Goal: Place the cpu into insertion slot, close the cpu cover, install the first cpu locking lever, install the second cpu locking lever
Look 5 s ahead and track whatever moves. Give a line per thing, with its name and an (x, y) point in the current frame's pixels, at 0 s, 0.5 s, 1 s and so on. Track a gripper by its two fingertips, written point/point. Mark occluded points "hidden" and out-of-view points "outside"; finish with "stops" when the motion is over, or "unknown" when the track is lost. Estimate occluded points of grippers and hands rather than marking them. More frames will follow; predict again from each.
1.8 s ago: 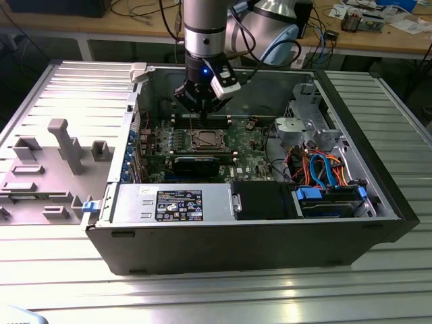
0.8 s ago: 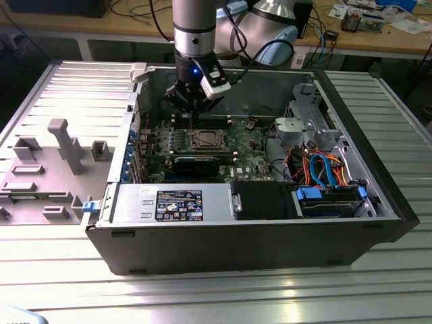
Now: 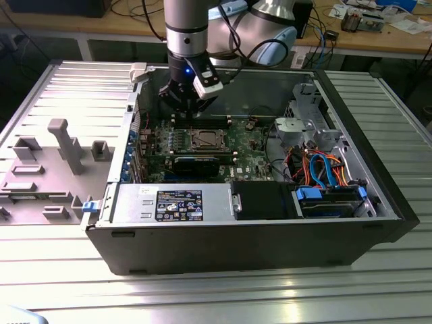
gripper: (189, 125)/(189, 125) (186, 125)/(186, 125) (183, 125)/(183, 125) (180, 125)/(180, 125) (178, 125)/(178, 125) (176, 124)/(176, 124) (172, 124)/(172, 124) (173, 124)/(173, 124) (176, 123)/(175, 123) (176, 119)/(175, 119) (178, 115)/(177, 115)

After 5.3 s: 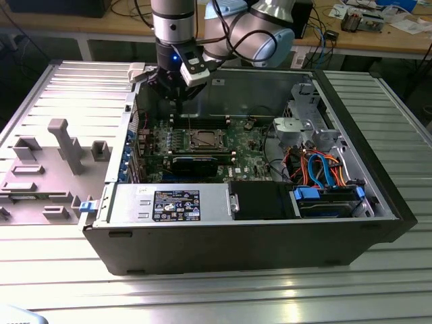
metal cpu locking lever: (189, 122) (190, 121) (193, 121) (198, 122) (203, 123) stops
gripper: (180, 113)/(179, 113) (185, 112)/(184, 112) (188, 112)/(188, 112) (193, 112)/(192, 112) (193, 112)/(193, 112) (193, 112)/(193, 112) (195, 113)/(195, 113) (198, 113)/(197, 113) (200, 113)/(200, 113) stops

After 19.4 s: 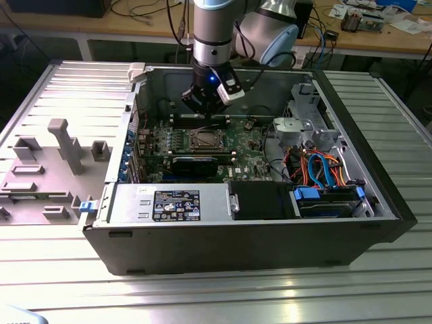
gripper: (207, 125)/(206, 125) (209, 127)/(209, 127) (210, 128)/(210, 128) stops

